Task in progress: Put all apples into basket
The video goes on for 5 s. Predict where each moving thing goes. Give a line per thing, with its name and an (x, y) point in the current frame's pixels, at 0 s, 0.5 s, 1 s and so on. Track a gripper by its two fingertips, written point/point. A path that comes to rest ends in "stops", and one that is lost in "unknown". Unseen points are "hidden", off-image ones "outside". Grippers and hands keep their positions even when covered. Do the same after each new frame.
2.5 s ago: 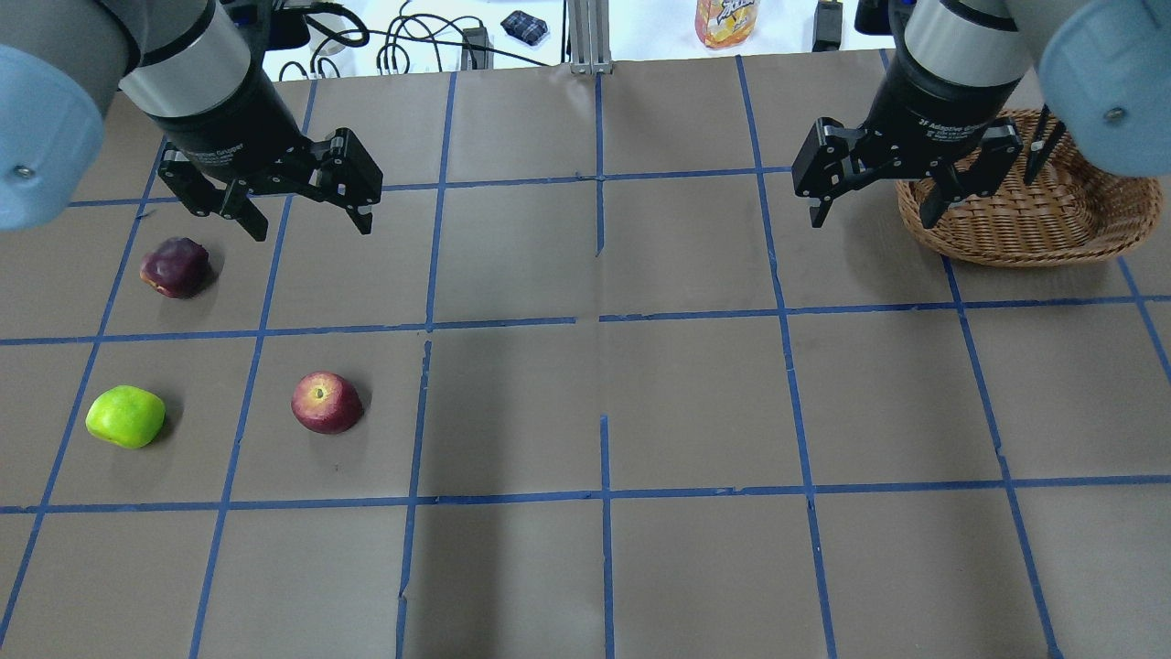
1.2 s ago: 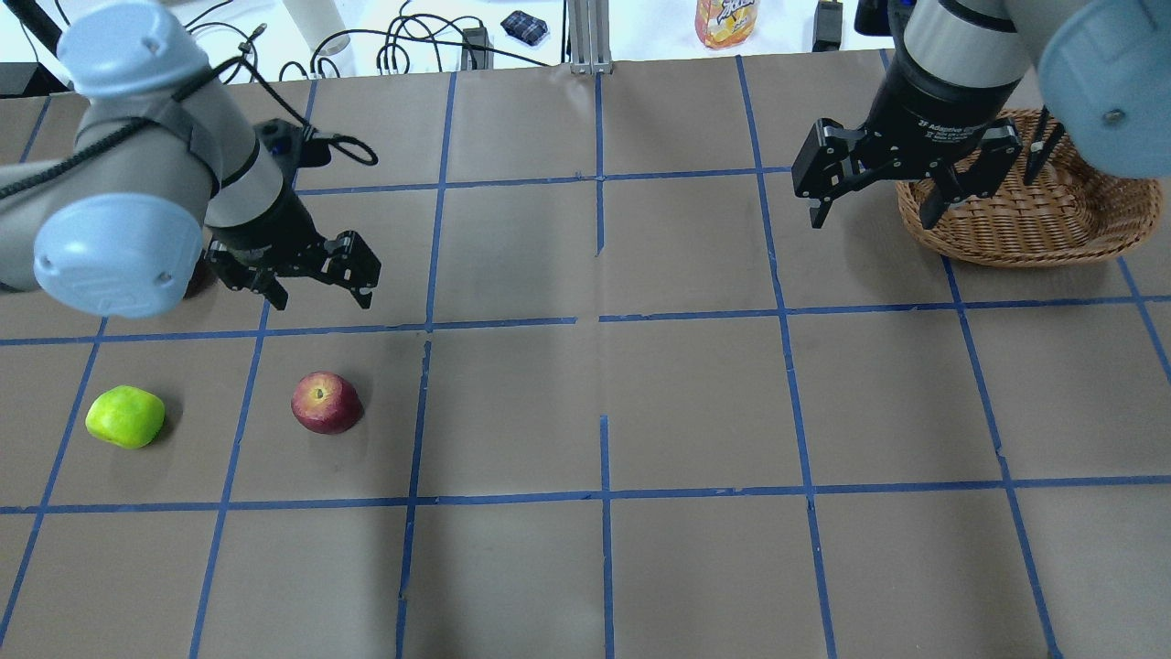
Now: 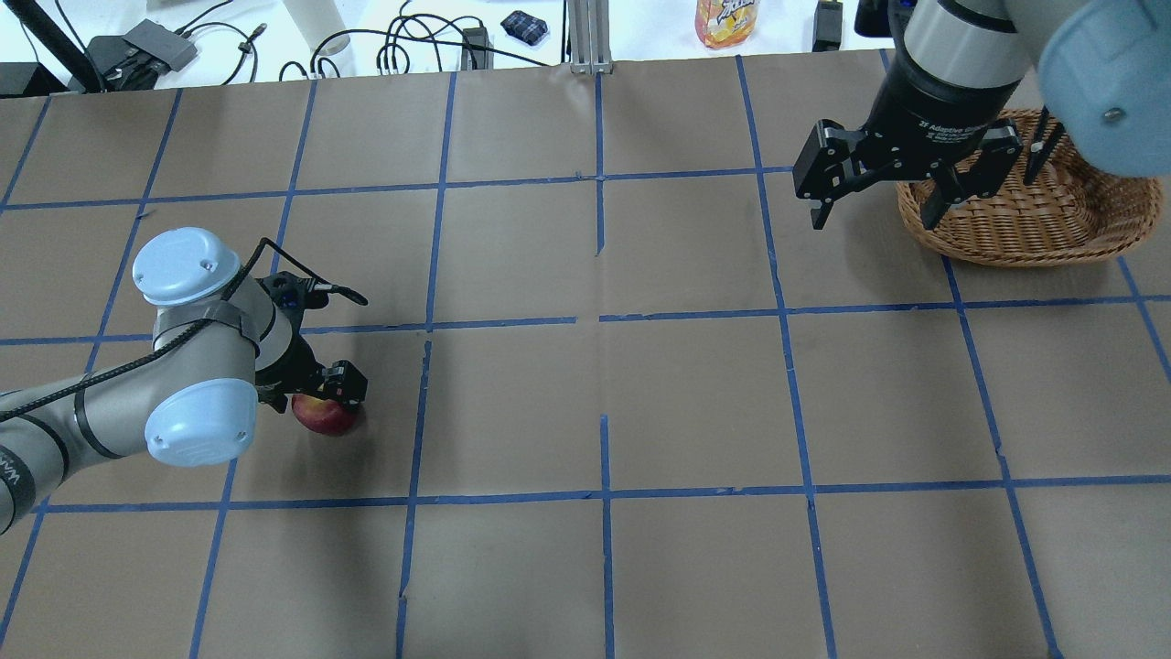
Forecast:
red apple: (326, 403) (327, 384) (399, 317) (512, 295) (595, 308) (610, 321) stops
robot's left gripper: (289, 406)/(354, 406) (300, 385)/(353, 381) (372, 323)/(424, 309) (487, 290)/(535, 266) (571, 317)/(616, 289) (563, 321)/(619, 287) (459, 259)/(526, 240) (324, 258)/(396, 257) (187, 309)/(257, 315) (89, 370)/(152, 379) (90, 412)/(151, 425)
robot's right gripper: (819, 222)/(919, 222) (819, 224)/(919, 225) (819, 225)/(919, 225) (818, 223)/(918, 224) (814, 236)/(912, 237) (808, 253)/(903, 255) (779, 236)/(869, 243) (659, 250)/(738, 261) (592, 294)/(662, 302) (586, 309)/(653, 314) (583, 315)/(648, 321)

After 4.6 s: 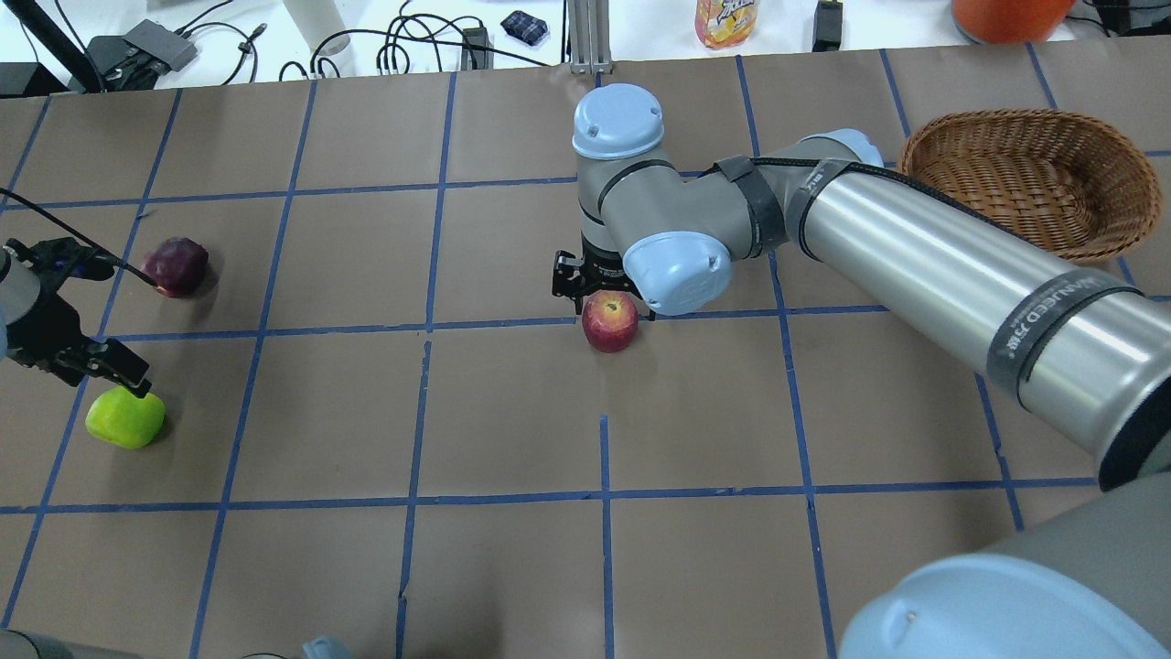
red apple: (609, 320) (609, 320) (629, 299) (694, 221) (878, 146) (960, 158) (1041, 170) (1094, 179) (1094, 184) stops
green apple: (126, 416) (126, 416) (130, 406) (154, 369) (277, 325) (400, 322) (522, 319) (602, 315) (602, 312) stops
robot's left gripper: (83, 382)/(145, 392) (95, 418)/(155, 430) (95, 414)/(150, 425) (130, 373)/(186, 381) (253, 320)/(311, 315) (427, 270)/(479, 248) (556, 307)/(609, 283) (573, 330)/(629, 302) (522, 271)/(579, 234) (352, 228)/(414, 201) (182, 240)/(241, 235)
robot's right gripper: (585, 310)/(651, 316) (584, 316)/(648, 321) (594, 305)/(645, 310) (667, 207)/(724, 217) (874, 132)/(937, 135) (1030, 143)/(1093, 132) (1077, 163)/(1135, 148) (1066, 183)/(1121, 170) (1060, 181)/(1129, 165) (1001, 157)/(1075, 148) (797, 160)/(872, 164)

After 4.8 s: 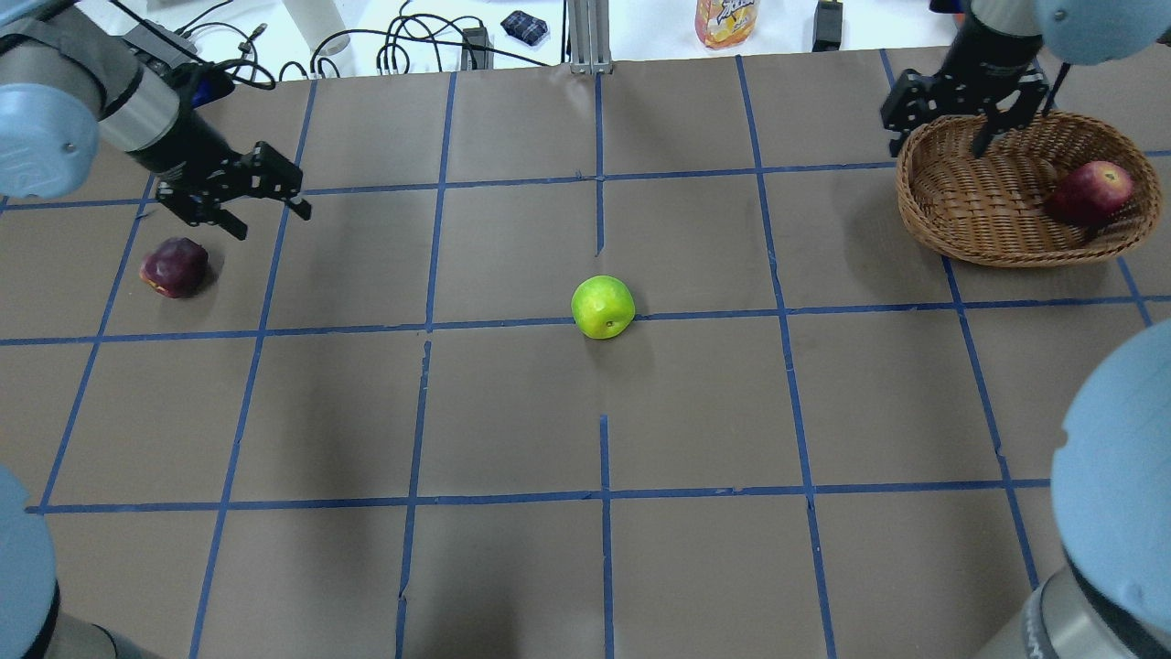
green apple: (602, 306) (602, 306) (602, 306) (602, 306) (607, 306) (608, 307) (631, 272) (801, 183) (987, 143) (1055, 155) (1040, 182)
dark purple-red apple: (176, 267) (176, 267) (176, 267) (174, 267) (179, 249) (246, 216) (372, 205) (512, 230) (607, 287) (613, 317) (609, 312)
robot's left gripper: (253, 233)/(312, 214) (139, 252)/(198, 255) (128, 258)/(185, 264) (146, 269)/(200, 275) (153, 256)/(201, 263) (219, 221)/(273, 222) (352, 215)/(408, 204) (490, 243)/(541, 217) (591, 304)/(637, 273) (590, 333)/(636, 303) (571, 319)/(624, 283)
robot's right gripper: (900, 152)/(975, 152) (695, 192)/(769, 191) (603, 254)/(672, 245) (581, 289)/(646, 279) (578, 303)/(641, 293) (579, 312)/(635, 302) (597, 276)/(655, 268) (756, 176)/(821, 177) (954, 138)/(1021, 130) (1020, 156)/(1084, 143) (1006, 184)/(1066, 172)

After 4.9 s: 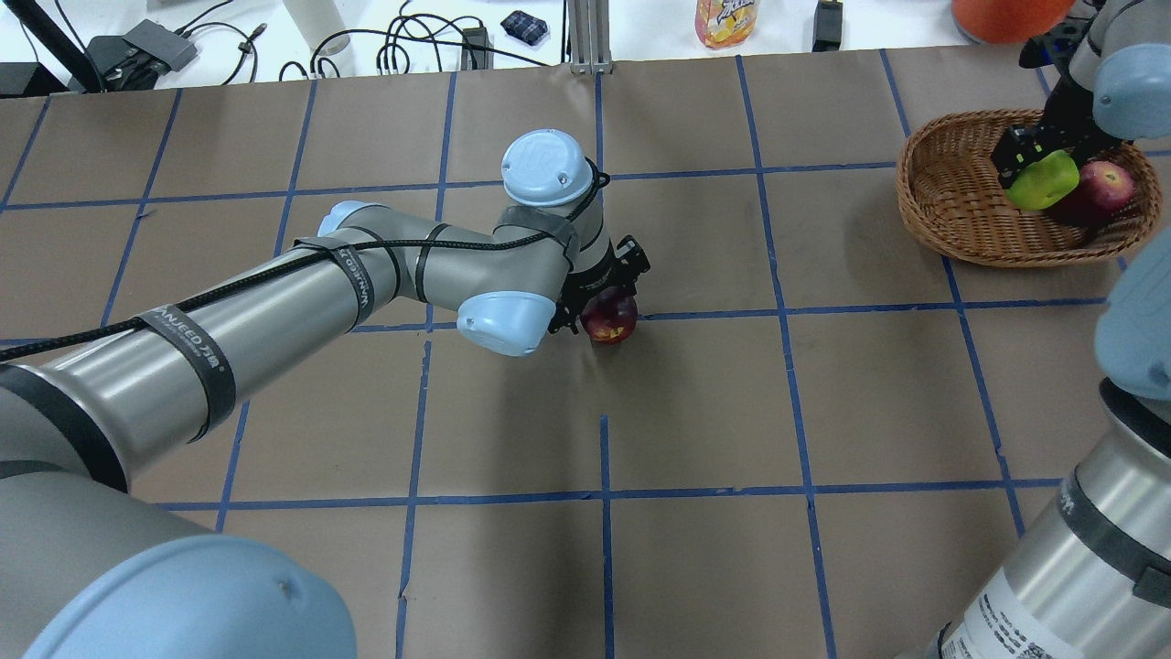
green apple: (1041, 179) (1035, 193) stops
dark purple-red apple: (609, 313) (611, 309) (611, 308) (611, 308) (611, 308) (612, 308) (613, 311) (620, 295) (662, 262) (845, 161) (911, 152)
robot's left gripper: (575, 325)/(627, 290) (521, 260)/(580, 224) (433, 199)/(516, 173) (338, 163)/(426, 161) (282, 214)/(373, 222) (256, 226)/(349, 228) (255, 225)/(349, 223) stops
robot's right gripper: (1008, 180)/(1069, 169) (1006, 184)/(1073, 172) (951, 145)/(1025, 136) (741, 179)/(813, 169) (629, 263)/(696, 247) (591, 304)/(653, 286) (584, 317)/(643, 299) (586, 316)/(638, 301) (611, 269)/(664, 255) (805, 143)/(868, 144) (944, 149)/(1009, 150)

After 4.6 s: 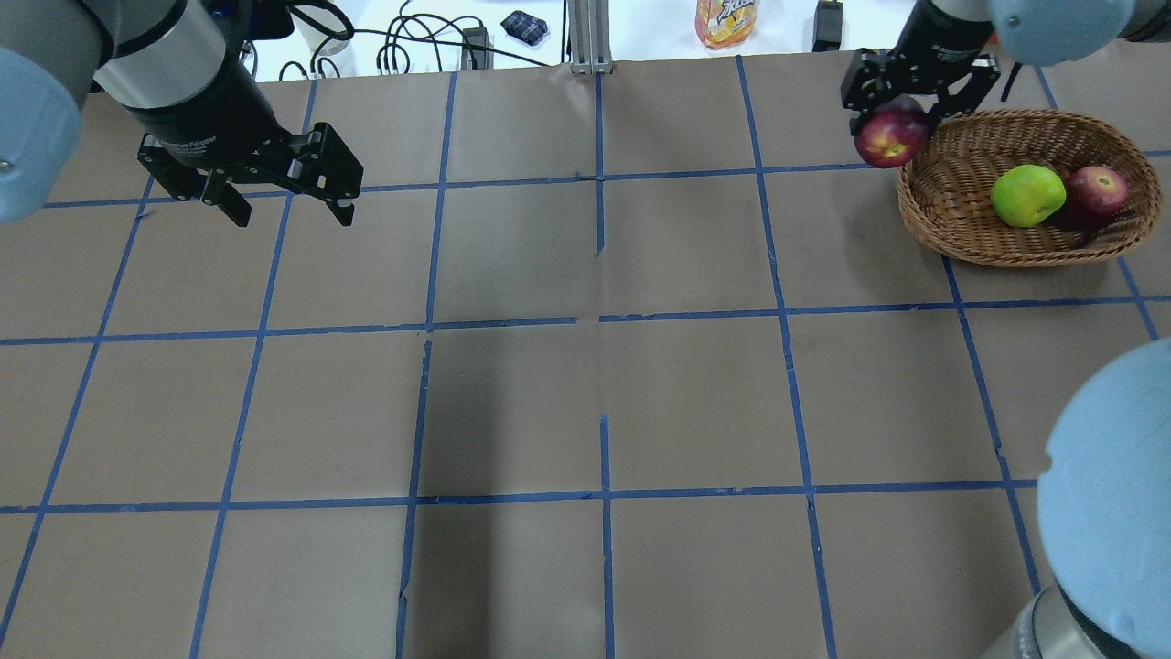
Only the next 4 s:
dark purple-red apple: (891, 135) (918, 158) (945, 180) (970, 201) (968, 212) (963, 210) stops
robot's right gripper: (851, 132)/(915, 135) (956, 160)/(1020, 160) (949, 184)/(1008, 184) (943, 182)/(1011, 182) (957, 147)/(1033, 148) (928, 118)/(1020, 125) (854, 201)/(954, 204) (850, 232)/(952, 235) (841, 225)/(944, 228)

